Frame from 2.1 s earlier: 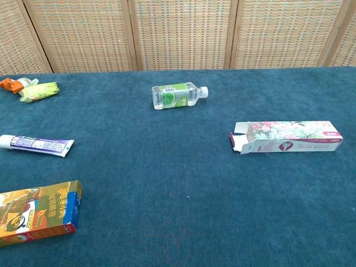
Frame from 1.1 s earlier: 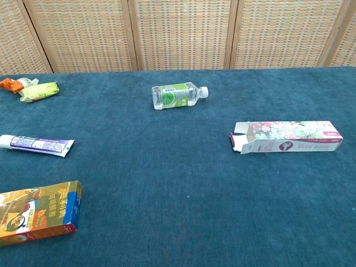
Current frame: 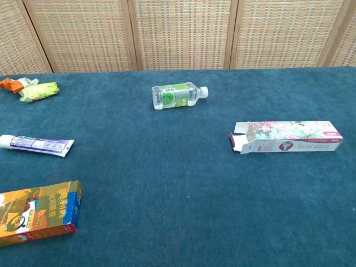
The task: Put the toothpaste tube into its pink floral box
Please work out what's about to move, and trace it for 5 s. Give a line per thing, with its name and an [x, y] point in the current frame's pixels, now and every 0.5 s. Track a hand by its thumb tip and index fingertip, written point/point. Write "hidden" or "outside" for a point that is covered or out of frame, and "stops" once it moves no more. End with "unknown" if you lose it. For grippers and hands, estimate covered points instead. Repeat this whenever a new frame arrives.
purple toothpaste tube: [36, 145] [36, 145] [36, 145] [36, 145] [36, 145] [34, 147] [41, 121] [34, 97] [29, 88] [31, 90] [36, 93]
left robot hand: outside outside [0, 138]/[5, 120] [7, 146]/[24, 128] [14, 151]/[31, 133] [23, 155]/[30, 140] [31, 129]/[31, 113] [24, 104]/[21, 88] [18, 94]/[13, 78] [19, 96]/[15, 79] [22, 99]/[19, 83]
right robot hand: outside outside outside outside outside outside outside outside outside [313, 154]/[287, 106] [300, 155]/[283, 117]

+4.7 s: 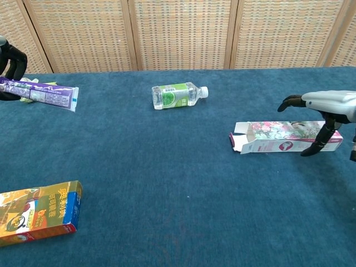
purple toothpaste tube: [32, 92] [39, 95] [41, 93] [51, 83] [81, 67] [110, 64] [130, 72] [142, 85] [154, 93] [165, 96] [180, 88]
pink floral box: [288, 137] [289, 138] [287, 132] [283, 125] [272, 121] [259, 121] [253, 122] [249, 124] [245, 126] [239, 125] [234, 116]
left robot hand: [19, 98]/[16, 82] [24, 100]/[22, 83] [26, 98]/[24, 81] [39, 90]/[34, 72] [68, 76]/[62, 54] [95, 72]/[90, 49] [113, 79]/[111, 56] [127, 90]/[126, 67] [137, 98]/[136, 76] [148, 102]/[146, 79] [163, 96]/[161, 73]
right robot hand: [301, 155]/[279, 111] [298, 155]/[286, 121] [293, 148]/[286, 117] [288, 142]/[283, 108] [277, 140]/[274, 104] [265, 141]/[263, 104] [260, 142]/[257, 104] [257, 145]/[254, 106] [253, 147]/[249, 109] [248, 146]/[245, 107] [242, 137]/[243, 99]

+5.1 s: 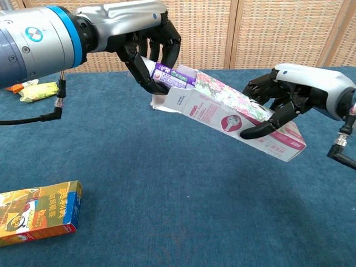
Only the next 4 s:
purple toothpaste tube: [184, 84] [209, 59] hidden hidden hidden hidden hidden hidden hidden
pink floral box: [233, 112] [231, 86] [254, 42] [268, 57] [294, 94] [334, 157] [348, 184] [349, 187] [350, 187]
left robot hand: [167, 92]/[165, 70] [174, 57]/[195, 37] [190, 24]/[209, 0] [170, 24]/[183, 0] [121, 40]/[125, 0] [38, 76]/[33, 0] outside outside outside
right robot hand: [241, 135]/[243, 96] [237, 106]/[246, 72] [261, 63]/[273, 39] [273, 75]/[283, 48] [301, 110]/[307, 77] [348, 169]/[349, 133] outside outside outside

